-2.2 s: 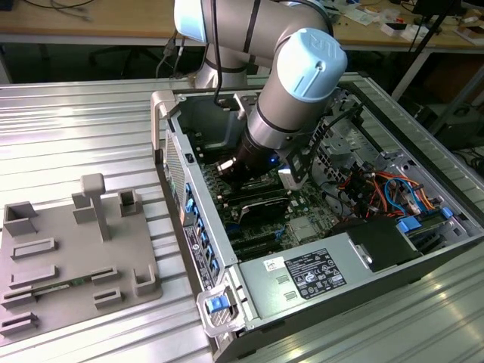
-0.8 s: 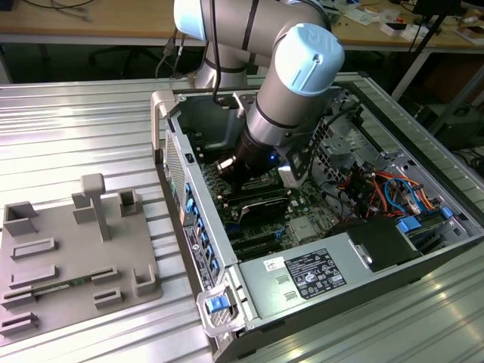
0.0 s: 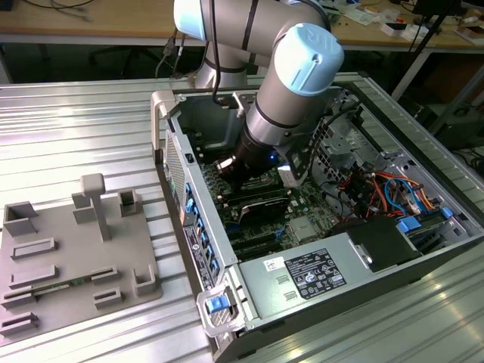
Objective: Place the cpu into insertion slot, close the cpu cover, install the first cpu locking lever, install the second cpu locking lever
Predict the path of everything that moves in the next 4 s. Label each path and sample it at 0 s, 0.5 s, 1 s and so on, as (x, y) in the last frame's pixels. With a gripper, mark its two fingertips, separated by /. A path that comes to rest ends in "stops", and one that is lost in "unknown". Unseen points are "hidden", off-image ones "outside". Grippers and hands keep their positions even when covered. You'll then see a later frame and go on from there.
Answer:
gripper: (238, 185)/(238, 185) (237, 184)/(237, 184) (237, 184)/(237, 185) (237, 184)/(237, 184) (238, 181)/(238, 181) (239, 177)/(239, 177) (240, 174)/(239, 174) stops

